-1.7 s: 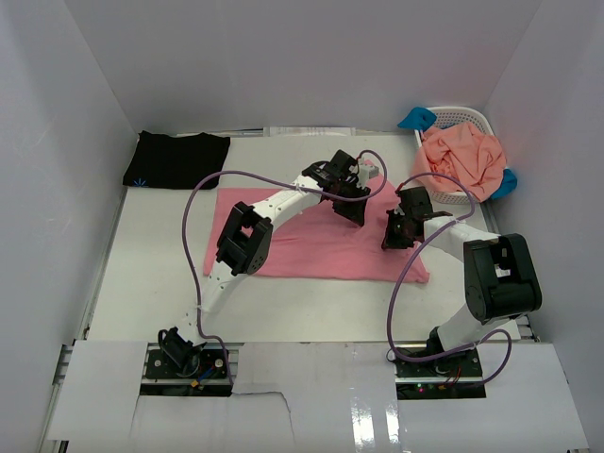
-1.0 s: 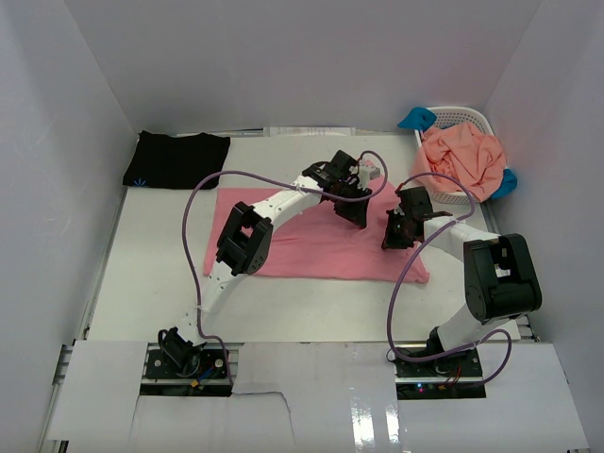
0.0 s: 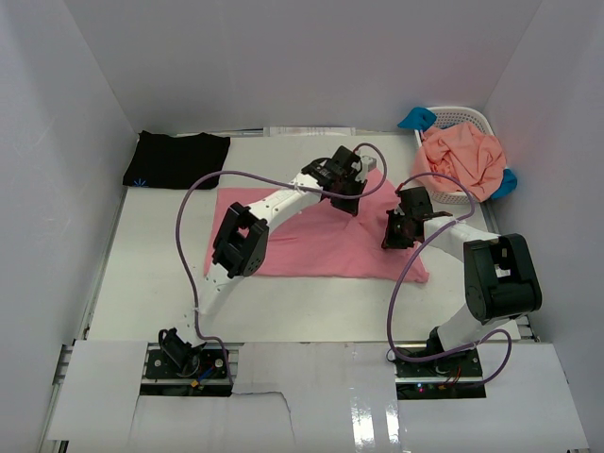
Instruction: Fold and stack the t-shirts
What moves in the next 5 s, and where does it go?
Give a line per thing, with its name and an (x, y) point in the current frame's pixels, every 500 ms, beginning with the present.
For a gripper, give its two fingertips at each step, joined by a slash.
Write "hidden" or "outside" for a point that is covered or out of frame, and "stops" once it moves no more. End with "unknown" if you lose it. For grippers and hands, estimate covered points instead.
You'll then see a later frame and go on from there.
robot's left gripper: (357, 214)/(357, 214) (350, 212)/(350, 212) (330, 212)/(342, 213) (301, 188)/(317, 190) (214, 192)/(232, 187) (232, 185)/(248, 180) (232, 181)/(249, 176) (233, 186)/(249, 181) (234, 187)/(249, 182) stops
robot's right gripper: (384, 246)/(384, 246) (384, 246)/(384, 246) (384, 246)/(385, 246) (389, 250)/(392, 250) (396, 253)/(404, 254) (382, 183)/(396, 185) (379, 172)/(394, 174) (377, 170)/(389, 171) (376, 165)/(387, 166) (377, 166)/(387, 167) (384, 168)/(384, 169)

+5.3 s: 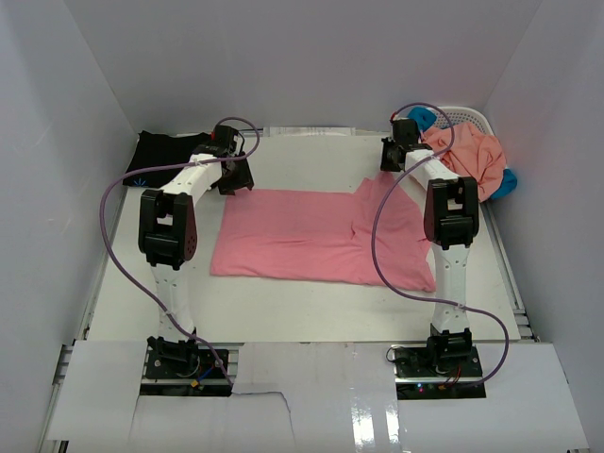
robot's left gripper: (234, 193)/(250, 188) (232, 191)/(246, 187) (223, 190)/(236, 185) (229, 190)/(236, 188) (232, 189)/(232, 189) (231, 187)/(231, 187) (230, 187)/(230, 187) (228, 193)/(228, 193) (225, 195)/(225, 195) (225, 198)/(225, 198) (226, 190)/(226, 190)
robot's right gripper: (385, 168)/(385, 168) (387, 167)/(387, 167) (388, 167)/(388, 167) (392, 164)/(392, 164) (399, 159)/(399, 159) (399, 149)/(399, 149) (397, 160)/(397, 160) (401, 162)/(401, 162) (404, 173)/(404, 173) (415, 186)/(415, 186) (425, 193)/(425, 193)

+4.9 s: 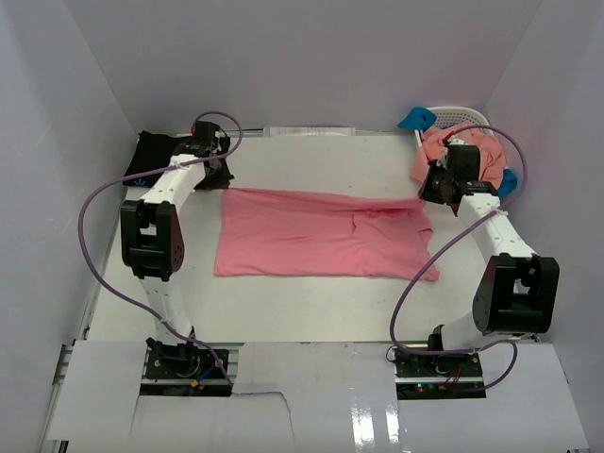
pink t-shirt: (324, 235) (325, 239) (326, 242) (327, 245) stops
robot's left gripper: (226, 187)/(226, 187) (226, 199)/(226, 199) (226, 199)/(226, 199) (227, 225)/(227, 225) (222, 234)/(227, 232) (205, 239)/(224, 233) (226, 212)/(244, 208) (233, 215)/(249, 212) stops
robot's right gripper: (421, 193)/(421, 193) (427, 202)/(427, 202) (425, 223)/(425, 223) (423, 238)/(423, 238) (422, 263)/(427, 265) (428, 245)/(439, 248) (398, 229)/(409, 232) (379, 225)/(389, 229) (375, 228)/(384, 231) (378, 229)/(387, 231) (380, 233)/(381, 233)

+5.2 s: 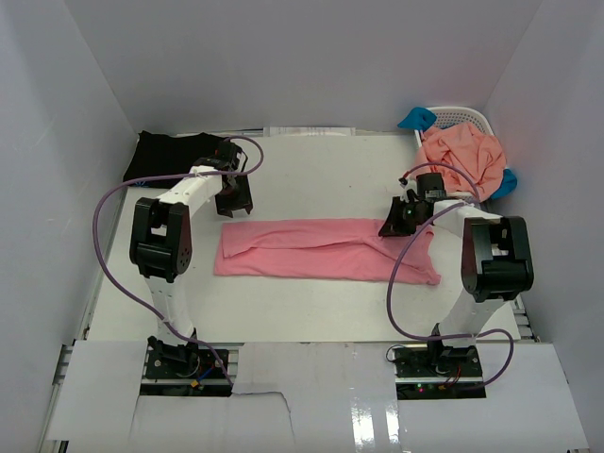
robot's left gripper: (233, 215)/(249, 212) (233, 215)/(249, 212) (233, 215)/(249, 212) (242, 211)/(257, 208) (341, 212)/(352, 212) (363, 249)/(373, 247) (366, 248)/(376, 246) (362, 251)/(373, 248) (300, 200)/(311, 196) (268, 234)/(280, 230) (249, 235)/(262, 231)
robot's right gripper: (380, 233)/(380, 233) (376, 230)/(376, 230) (368, 261)/(371, 262) (373, 243)/(382, 245) (380, 247)/(388, 249) (381, 248)/(389, 250) (382, 260)/(389, 263) (385, 270)/(392, 274) (389, 267)/(393, 269) (391, 274)/(391, 274) (391, 274)/(391, 274)

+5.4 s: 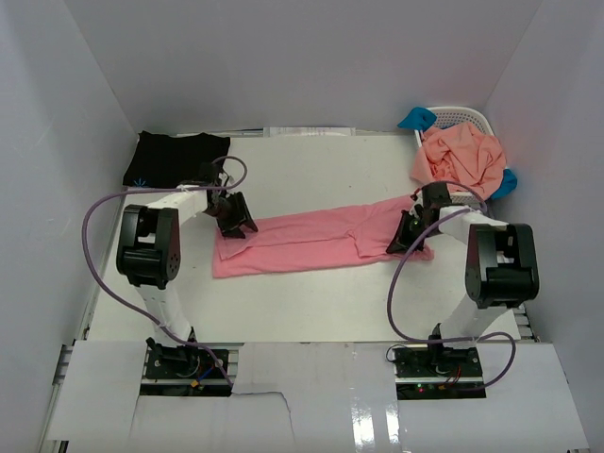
pink t-shirt: (324, 239) (311, 236) (313, 243) (316, 245) (316, 246) (316, 246) (316, 244) (315, 238) (314, 228) stops
robot's left gripper: (245, 238)/(257, 231) (256, 279)/(267, 271) (284, 314)/(296, 306) (294, 333)/(309, 326) (304, 198)/(318, 192) (326, 188)/(338, 185) (319, 199)/(331, 197) (311, 189)/(323, 186) (307, 179)/(319, 174) (306, 149)/(320, 144) (313, 179)/(323, 172)
robot's right gripper: (388, 250)/(388, 250) (374, 198)/(374, 198) (349, 176)/(350, 177) (347, 169)/(347, 169) (345, 157)/(348, 159) (342, 197)/(342, 197) (339, 222)/(339, 222) (337, 222)/(337, 222) (334, 203)/(335, 203) (336, 206)/(342, 207) (326, 265)/(333, 267)

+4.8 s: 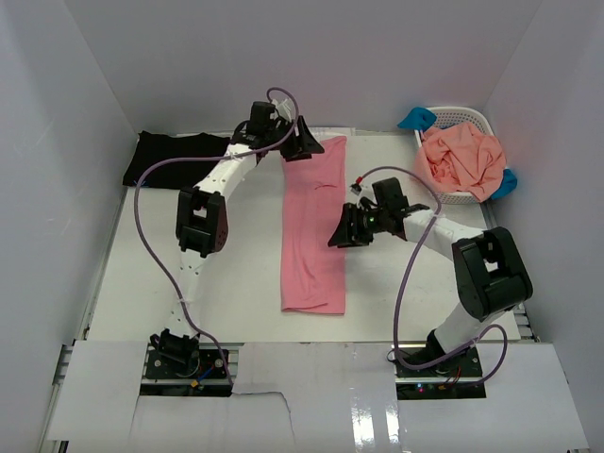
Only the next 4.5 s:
robot's left gripper: (312, 156)/(323, 150) (313, 180)/(324, 174) (314, 181)/(324, 175) (314, 181)/(324, 175) (313, 180)/(323, 174) (305, 158)/(321, 150) (264, 226)/(284, 218) (263, 290)/(284, 283) (277, 303)/(298, 297) (283, 299)/(297, 295)
robot's right gripper: (329, 243)/(337, 244) (318, 272)/(326, 274) (313, 288)/(320, 289) (313, 301)/(314, 301) (313, 305)/(319, 306) (324, 300)/(334, 301) (344, 298)/(355, 299) (349, 305)/(358, 307) (345, 306)/(354, 308) (349, 307)/(349, 307)

